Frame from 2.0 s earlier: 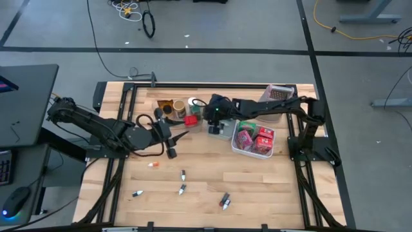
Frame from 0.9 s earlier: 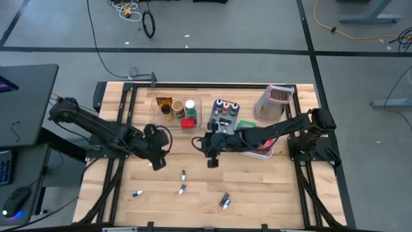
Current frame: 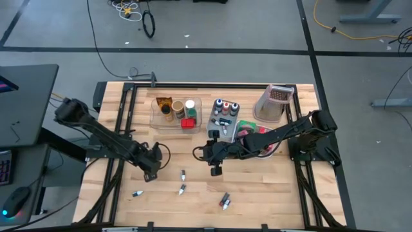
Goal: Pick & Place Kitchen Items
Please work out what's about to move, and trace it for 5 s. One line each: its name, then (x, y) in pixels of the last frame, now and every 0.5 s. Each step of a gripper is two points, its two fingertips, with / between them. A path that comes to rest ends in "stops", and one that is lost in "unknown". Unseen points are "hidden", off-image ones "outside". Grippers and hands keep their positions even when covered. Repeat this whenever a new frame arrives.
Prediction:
small orange bottle with white cap: hidden hidden hidden (191, 142) (217, 125) hidden hidden hidden hidden (221, 128) (221, 128)
robot's left gripper: (152, 162)/(154, 168) (152, 162)/(153, 165) (170, 160)/(171, 163) (195, 141)/(196, 145) (219, 124)/(219, 127) (222, 116)/(223, 120) (220, 115)/(222, 120) (223, 121)/(224, 129) (208, 137)/(208, 146) (189, 146)/(189, 155) (189, 146)/(189, 155)
robot's right gripper: (200, 157)/(200, 149) (200, 157)/(200, 149) (208, 156)/(208, 149) (233, 152)/(234, 145) (243, 147)/(243, 140) (243, 147)/(244, 140) (243, 147)/(243, 140) (243, 147)/(243, 140) (240, 153)/(240, 145) (223, 171)/(220, 164) (226, 201)/(220, 193)

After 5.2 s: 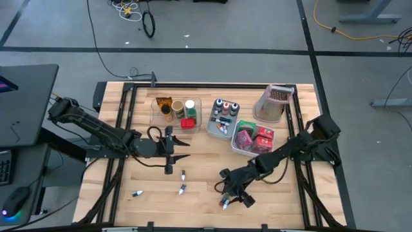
small dark bottle with red cap: (224, 199) (224, 199) (219, 196) hidden hidden hidden hidden hidden (219, 115) stops
robot's right gripper: (229, 204)/(223, 195) (227, 198)/(221, 190) (223, 195)/(221, 192) (215, 164)/(214, 160) (221, 126)/(222, 122) (225, 121)/(225, 116) (221, 122)/(222, 114) (217, 139)/(218, 132) (221, 177)/(219, 170) (226, 199)/(223, 191) (225, 208)/(223, 201)

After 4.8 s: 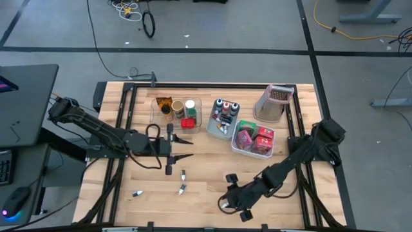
small dark bottle with white cap: (227, 205) (227, 205) (226, 203) (220, 191) (214, 176) hidden hidden hidden hidden hidden hidden
robot's left gripper: (194, 144)/(193, 154) (193, 138)/(194, 148) stops
robot's right gripper: (225, 207)/(222, 199) (228, 209)/(226, 202) (227, 208)/(226, 201) (220, 199)/(220, 195) (207, 153)/(207, 149) (212, 119)/(214, 116) (218, 121)/(220, 118) (214, 121)/(219, 116) (206, 116)/(210, 111) (197, 109)/(202, 104) (196, 108)/(202, 103)

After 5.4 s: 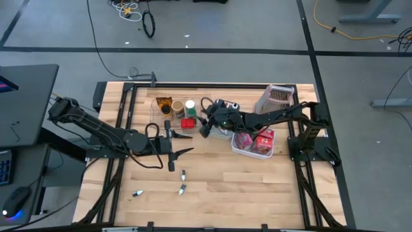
robot's left gripper: (193, 138)/(194, 147) (193, 138)/(194, 147) (193, 138)/(194, 147) (193, 137)/(194, 147) (188, 140)/(190, 148) (171, 156)/(173, 164) (162, 163)/(163, 171) (161, 166)/(163, 174) (162, 166)/(164, 174) (162, 166)/(163, 174) (170, 167)/(171, 177)
robot's right gripper: (197, 116)/(201, 110) (203, 124)/(207, 117) (202, 127)/(206, 120) (202, 128)/(205, 121) (204, 136)/(206, 128) (202, 141)/(204, 134) (201, 141)/(203, 133) (200, 141)/(202, 132) (200, 142)/(202, 131) (200, 143)/(202, 131) (200, 149)/(201, 138)

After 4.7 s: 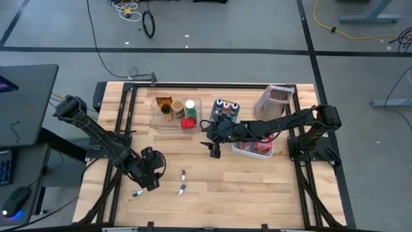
robot's left gripper: (162, 166)/(163, 175) (170, 169)/(170, 178) (174, 173)/(175, 181) (184, 186)/(185, 194) (184, 184)/(184, 193) (181, 181)/(182, 190) (179, 180)/(180, 188) (179, 181)/(180, 184) (192, 172)/(193, 175) (217, 136)/(217, 139) (218, 122)/(218, 126)
robot's right gripper: (200, 143)/(202, 131) (198, 161)/(195, 149) (194, 173)/(190, 162) (195, 173)/(191, 162) (195, 173)/(191, 162) (195, 173)/(191, 162) (195, 173)/(191, 162) (196, 173)/(192, 162) (220, 165)/(219, 153) (238, 165)/(238, 154) (230, 164)/(230, 153)

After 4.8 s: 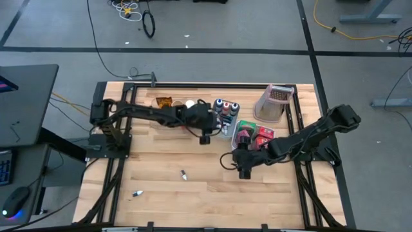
small dark bottle with white cap: (138, 193) (138, 193) (138, 193) (138, 193) (138, 193) (138, 193) (138, 193) hidden hidden (148, 159) hidden
robot's left gripper: (219, 125)/(219, 128) (217, 120)/(218, 125) (210, 119)/(210, 125) (189, 133)/(189, 139) (172, 163)/(172, 168) (143, 181)/(144, 184) (134, 194)/(135, 198) (137, 193)/(138, 197) (137, 179)/(138, 183) (137, 159)/(139, 164) (148, 149)/(147, 160)
robot's right gripper: (231, 164)/(232, 152) (227, 165)/(227, 153) (224, 165)/(224, 154) (218, 166)/(218, 154) (220, 166)/(220, 154) (220, 166)/(220, 154) stops

